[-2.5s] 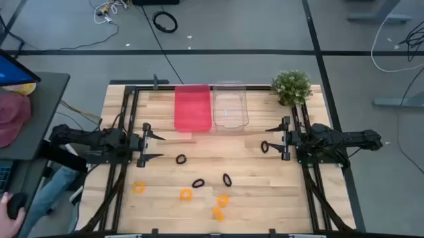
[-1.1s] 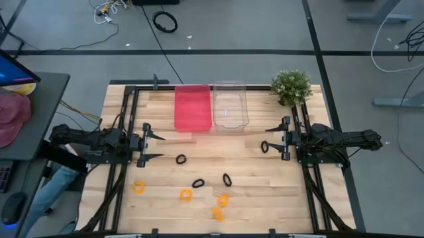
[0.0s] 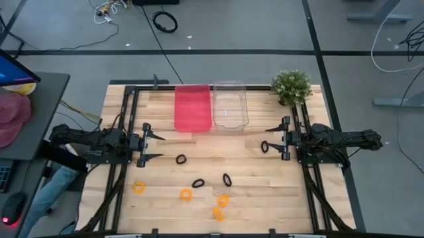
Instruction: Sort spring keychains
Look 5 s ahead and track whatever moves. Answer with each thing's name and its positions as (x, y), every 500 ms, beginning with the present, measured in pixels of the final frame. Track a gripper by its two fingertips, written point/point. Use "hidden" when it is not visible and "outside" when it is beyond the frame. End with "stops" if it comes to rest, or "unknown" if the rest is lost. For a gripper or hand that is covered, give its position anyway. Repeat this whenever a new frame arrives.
robot's right gripper: (265, 143)/(265, 131) (265, 143)/(265, 131) (265, 143)/(265, 131) (265, 143)/(265, 131) (269, 139)/(270, 126) (277, 134)/(279, 120) (293, 126)/(295, 112) (315, 119)/(317, 105) (297, 110)/(298, 96) (282, 102)/(283, 88) (260, 114)/(264, 105)

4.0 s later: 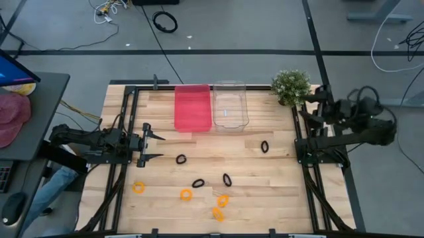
robot's right gripper: (297, 110)/(298, 96) (282, 102)/(283, 88) (260, 114)/(264, 105) (257, 125)/(262, 116) (248, 132)/(254, 123) (246, 139)/(253, 131) (250, 133)/(261, 130) (256, 138)/(267, 136) (258, 147)/(268, 145) (260, 148)/(270, 147) (251, 147)/(259, 144)

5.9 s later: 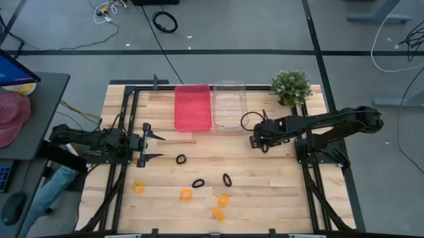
black spring keychain ring: (264, 147) (264, 147) (264, 147) (264, 147) (264, 149) (264, 152) (265, 152) hidden hidden (237, 113) (235, 110)
robot's right gripper: (257, 144)/(267, 143) (259, 146)/(269, 144) (258, 145)/(268, 143) (257, 145)/(266, 142) (258, 146)/(265, 144) (261, 147)/(262, 147) (259, 142)/(260, 142) (251, 129)/(252, 129) (238, 116)/(239, 116) (237, 107)/(237, 106) (234, 104)/(236, 103)

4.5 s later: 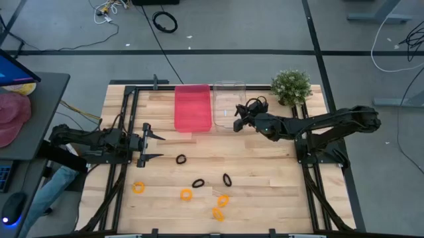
black spring keychain ring: (237, 113) (235, 110) (236, 122) stops
robot's right gripper: (237, 107)/(237, 106) (234, 104)/(236, 103) (233, 105)/(237, 102) (223, 111)/(225, 107) (228, 106)/(227, 105) (243, 128)/(239, 123) (227, 143)/(231, 139) (224, 162)/(231, 159) (223, 177)/(229, 173) (227, 181)/(232, 177) (226, 180)/(231, 176)

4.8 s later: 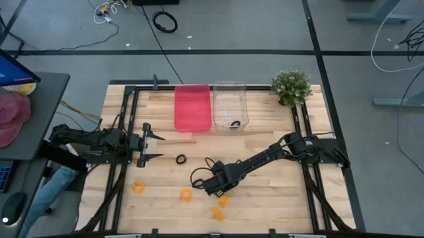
black spring keychain ring: hidden hidden hidden hidden hidden hidden hidden (182, 120) (208, 110) (229, 103) (231, 102)
robot's right gripper: (226, 180)/(231, 176) (226, 180)/(230, 175) (226, 180)/(230, 175) (225, 179)/(230, 175) (226, 177)/(226, 177) (215, 153)/(215, 153) (210, 120)/(210, 120) (192, 111)/(192, 111) (208, 103)/(208, 103) (231, 99)/(231, 99) (231, 100)/(232, 98)

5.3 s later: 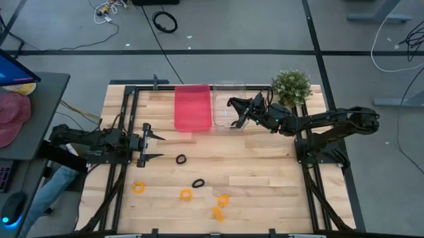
black spring keychain ring: (230, 102) (229, 104) (228, 108) (230, 112) stops
robot's right gripper: (230, 101)/(233, 98) (229, 103)/(234, 98) (228, 103)/(237, 96) (231, 103)/(241, 96) (230, 103)/(239, 96) (228, 103)/(234, 94) (228, 107)/(230, 98) (234, 120)/(231, 106) (219, 143)/(219, 124) (210, 147)/(215, 127) (189, 167)/(191, 148)

